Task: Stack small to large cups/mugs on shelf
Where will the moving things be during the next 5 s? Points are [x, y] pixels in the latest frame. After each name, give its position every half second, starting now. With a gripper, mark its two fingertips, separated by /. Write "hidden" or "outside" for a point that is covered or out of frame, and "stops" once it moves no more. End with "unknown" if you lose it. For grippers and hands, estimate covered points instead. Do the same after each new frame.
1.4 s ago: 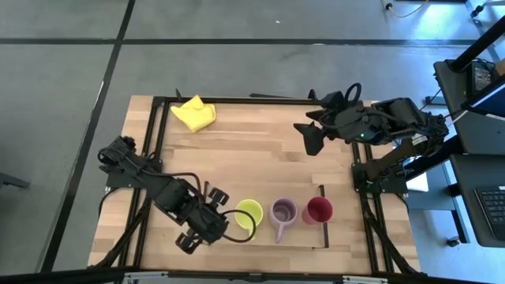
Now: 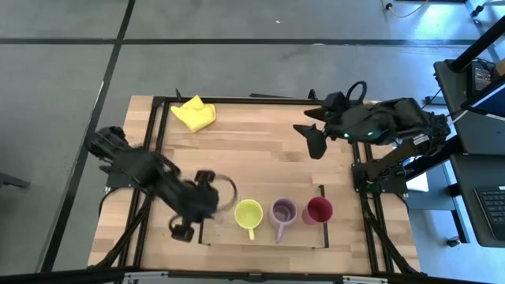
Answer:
robot's left gripper: [215, 214]/[213, 219] [206, 176]/[204, 181] [206, 167]/[204, 172] [160, 138]/[158, 143] [176, 147]/[175, 151] [194, 149]/[195, 151] [197, 157]/[197, 160] stops
robot's right gripper: [294, 127]/[305, 115] [316, 180]/[307, 166] [343, 214]/[321, 194] [386, 170]/[368, 152] [371, 175]/[360, 156] [329, 172]/[323, 157] [328, 180]/[322, 165] stops

